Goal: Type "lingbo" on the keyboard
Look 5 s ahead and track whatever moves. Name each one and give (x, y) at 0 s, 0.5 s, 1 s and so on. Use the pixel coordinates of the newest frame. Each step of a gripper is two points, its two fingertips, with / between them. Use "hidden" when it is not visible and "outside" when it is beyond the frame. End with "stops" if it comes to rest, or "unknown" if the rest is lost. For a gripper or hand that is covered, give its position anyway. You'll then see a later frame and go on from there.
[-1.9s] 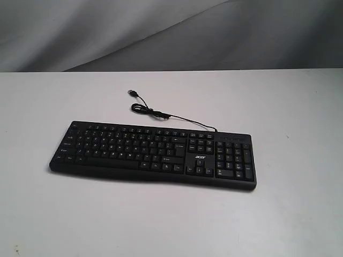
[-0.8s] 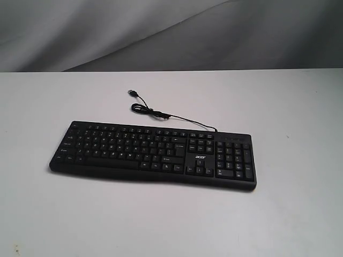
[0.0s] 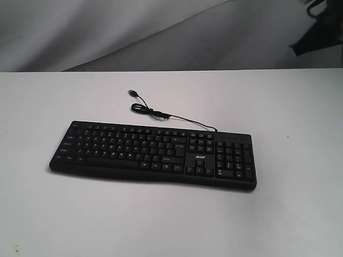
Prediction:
robot's right gripper: (318, 21)/(318, 21) (191, 95)/(191, 95) (132, 127)/(132, 127) (133, 138)/(133, 138) (139, 145)/(139, 145) (140, 145)/(140, 145) (141, 145)/(141, 145) (140, 135)/(140, 135) (131, 134)/(131, 134) (131, 137)/(131, 137) (133, 140)/(133, 140)

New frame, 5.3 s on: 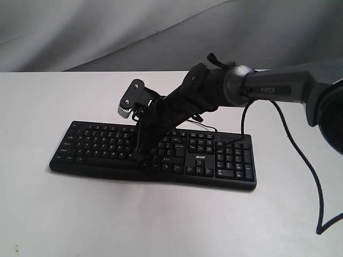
robot's right gripper: (131, 139)/(131, 139) (117, 149)/(117, 149) (117, 148)/(117, 148) (118, 151)/(118, 151) (118, 153)/(118, 153) (108, 136)/(108, 136) (107, 142)/(107, 142) (108, 140)/(108, 140) (107, 140)/(107, 140) (108, 143)/(108, 143) (104, 146)/(104, 146)

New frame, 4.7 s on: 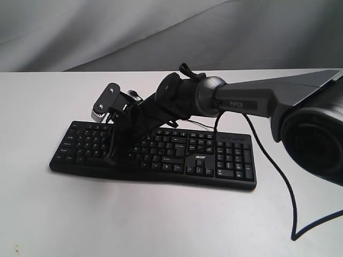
robot's right gripper: (106, 141)/(106, 141) (108, 150)/(108, 150) (109, 152)/(109, 152) (117, 138)/(117, 138) (134, 138)/(134, 138) (140, 139)/(140, 139) (141, 140)/(141, 140) (141, 142)/(141, 142) (139, 137)/(139, 137) (157, 62)/(157, 62) outside

